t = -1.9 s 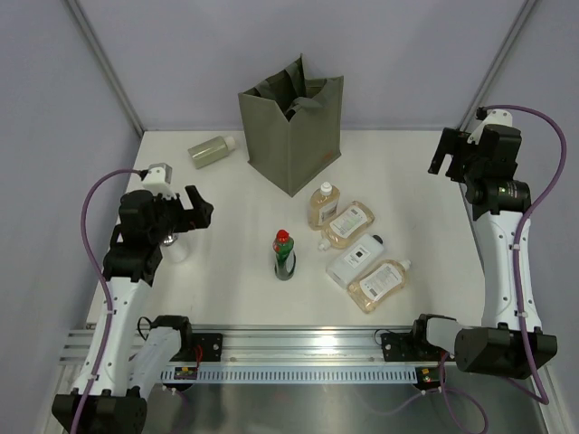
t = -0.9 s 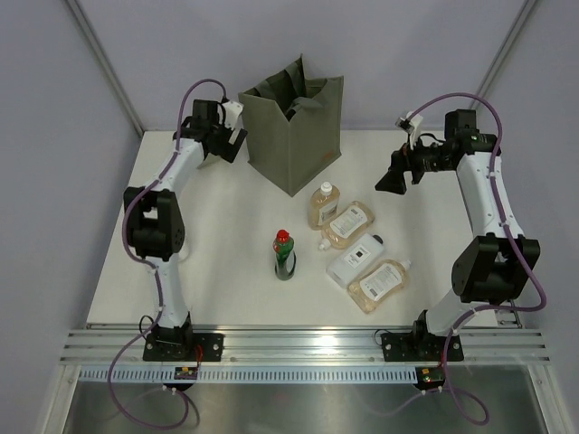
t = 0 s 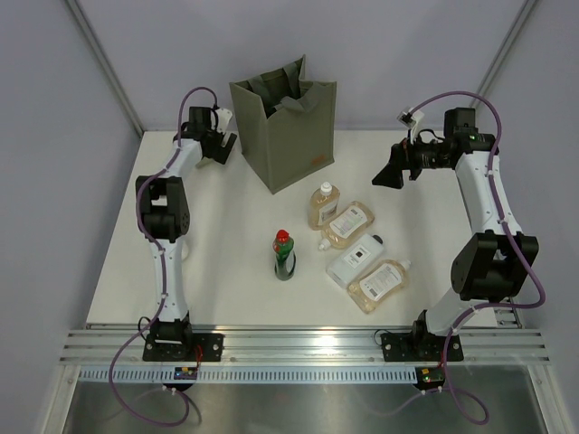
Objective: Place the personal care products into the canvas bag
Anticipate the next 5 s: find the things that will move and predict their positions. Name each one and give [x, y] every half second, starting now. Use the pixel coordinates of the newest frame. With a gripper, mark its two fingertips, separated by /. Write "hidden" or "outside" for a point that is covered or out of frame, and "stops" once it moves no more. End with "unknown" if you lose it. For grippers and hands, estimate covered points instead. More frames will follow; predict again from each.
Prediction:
pale green bottle with white cap: [212, 153] [212, 153] [213, 153] hidden hidden [199, 184] [209, 182] [215, 166] [209, 133] [234, 65] [279, 78]
robot's left gripper: [199, 147]/[223, 158] [195, 156]/[221, 166] [194, 139]/[217, 152] [198, 153]/[216, 169] [200, 170]/[216, 181] [196, 194]/[215, 190] [208, 196]/[220, 183] [212, 175]/[218, 160] [206, 150]/[208, 135] [226, 85]/[230, 71] [265, 90]/[274, 77]
robot's right gripper: [373, 181]/[386, 168] [376, 180]/[389, 167] [383, 180]/[397, 168] [382, 177]/[395, 167] [382, 179]/[394, 169] [380, 193]/[391, 181] [379, 192]/[390, 181] [379, 193]/[389, 182] [379, 193]/[388, 182] [378, 192]/[387, 181] [377, 197]/[385, 186]

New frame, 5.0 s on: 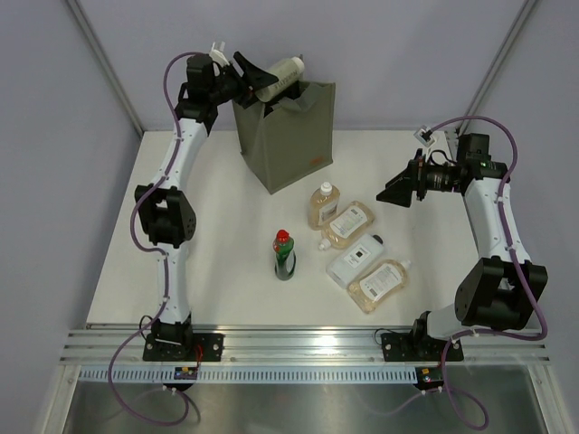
olive canvas bag: [284, 128] [280, 130] [277, 135] [275, 135] stops
pale green bottle with white cap: [280, 79] [271, 92] [276, 108] hidden hidden hidden hidden hidden hidden hidden hidden
amber soap bottle: [323, 206] [323, 206] [323, 206] [323, 206] [323, 206] [323, 206] [323, 206] [322, 205] [313, 193] [306, 161] [295, 86]
robot's left gripper: [265, 90]/[274, 77] [254, 100]/[271, 94] [261, 114]/[279, 110] [262, 115]/[286, 112] [259, 112]/[283, 109] [222, 106]/[252, 107] [199, 183]/[230, 182] [205, 196]/[235, 195] [209, 200]/[238, 199] stops
robot's right gripper: [377, 197]/[385, 186] [377, 197]/[386, 186] [377, 197]/[385, 187] [373, 203]/[383, 193] [365, 220]/[373, 202] [355, 202]/[352, 175] [330, 207]/[323, 181] [325, 212]/[319, 197] [313, 193]/[319, 186] [308, 152]/[313, 158] [305, 55]/[307, 64]

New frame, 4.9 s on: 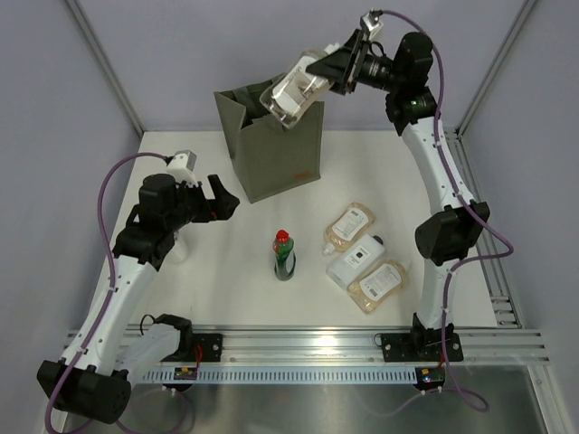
amber soap bottle: [299, 86] [269, 89] [271, 104] [264, 120] [265, 133] stops
shiny silver bottle: [171, 242] [171, 242] [171, 242] [171, 242] [171, 242] [171, 240] [197, 233] [218, 213] [220, 171] [236, 119] [256, 94]
robot's left gripper: [209, 201]/[238, 199] [202, 209]/[231, 204] [183, 227]/[213, 213] [163, 248]/[191, 227] [150, 243]/[178, 224] [155, 241]/[179, 223] [179, 228]/[197, 212] [207, 218]/[217, 199] [209, 183]/[210, 160] [221, 107]/[220, 82] [237, 96]/[245, 76]
robot's right gripper: [306, 69]/[308, 78] [270, 72]/[279, 77] [270, 94]/[283, 91] [258, 100]/[277, 83] [290, 89]/[305, 64] [316, 136]/[327, 118] [331, 150]/[342, 132] [335, 160]/[346, 146] [343, 159]/[354, 147] [346, 167]/[357, 156] [347, 178]/[357, 163]

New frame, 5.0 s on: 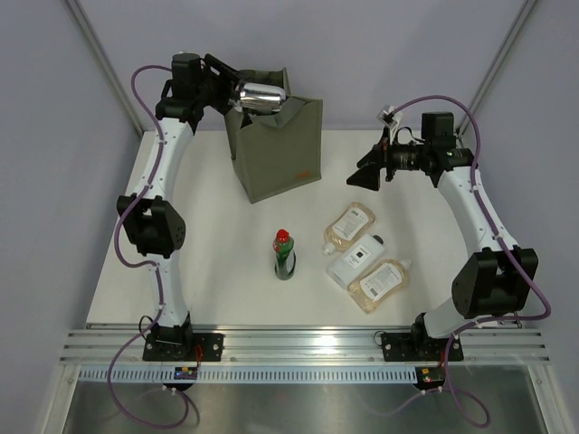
green bottle with red cap: [284, 256] [284, 256] [284, 256] [284, 256] [285, 255] [284, 236] [267, 124] [265, 82] hidden hidden hidden
robot's left gripper: [237, 96]/[246, 76] [234, 92]/[250, 68] [184, 116]/[215, 106] [181, 216]/[211, 210] [176, 225]/[206, 219] [177, 225]/[207, 218] [182, 225]/[210, 218] [185, 224]/[212, 216] [196, 225]/[221, 217] [257, 226]/[282, 230] [333, 209]/[357, 219]
robot's right gripper: [347, 181]/[356, 165] [330, 214]/[333, 193] [305, 254]/[306, 231] [307, 250]/[290, 225] [289, 269]/[269, 246] [282, 253]/[278, 241] [256, 113]/[269, 106] [257, 77]/[272, 74] [250, 92]/[272, 75] [333, 117]/[351, 99] [374, 202]/[391, 206]

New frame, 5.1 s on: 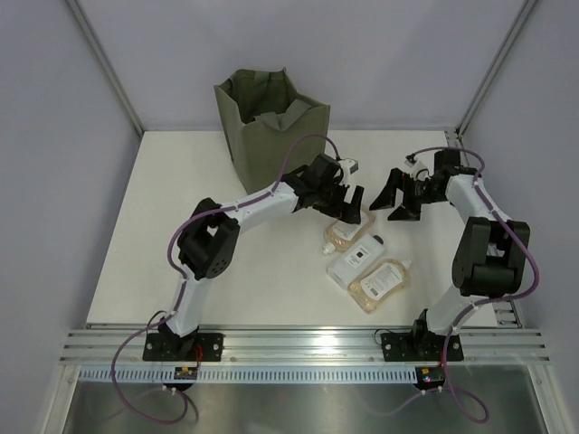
amber soap bottle: [349, 227] [349, 227] [349, 227] [347, 226] [343, 220] [344, 221] [341, 221] [337, 215] [340, 198] [343, 185] [330, 134]
robot's left gripper: [336, 212]/[360, 222] [320, 220]/[343, 225] [322, 219]/[343, 220] [330, 232]/[348, 230] [335, 231]/[352, 226] [340, 236]/[355, 229] [338, 236]/[354, 229] [331, 231]/[348, 226] [329, 213]/[347, 215] [319, 209]/[340, 212] [296, 200]/[319, 209]
robot's right gripper: [371, 208]/[388, 218] [365, 210]/[382, 226] [356, 213]/[372, 232] [347, 215]/[358, 231] [345, 204]/[352, 217] [339, 207]/[349, 220] [335, 212]/[343, 225] [332, 206]/[334, 218] [338, 188]/[336, 200] [343, 171]/[340, 184] [343, 130]/[340, 138]

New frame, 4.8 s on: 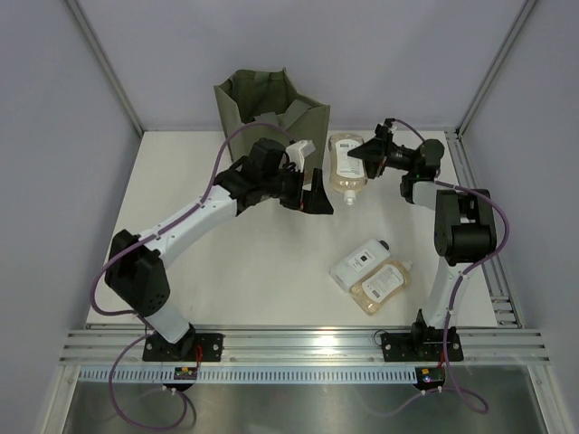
amber soap bottle: [347, 166] [309, 95] [286, 81] hidden hidden hidden hidden hidden hidden hidden hidden
white bottle with black cap: [360, 264] [360, 264] [360, 264] [360, 264] [360, 264] [360, 264] [360, 264] [360, 263] [346, 254] [315, 250] [295, 260]
robot's left gripper: [311, 205]/[333, 210] [275, 210]/[300, 220] [246, 225]/[274, 229] [245, 229]/[273, 233] [284, 224]/[309, 232] [340, 253]/[358, 266] [350, 253]/[369, 265] [356, 254]/[377, 269] [336, 243]/[358, 255] [313, 234]/[334, 243] [282, 254]/[304, 256]
robot's right gripper: [348, 154]/[344, 165] [312, 82]/[310, 88] [280, 68]/[287, 76] [260, 75]/[281, 72] [332, 129]/[347, 110] [385, 246]/[403, 231] [388, 257]/[406, 243] [389, 250]/[407, 238] [390, 245]/[411, 233] [387, 236]/[407, 226] [384, 230]/[402, 219]

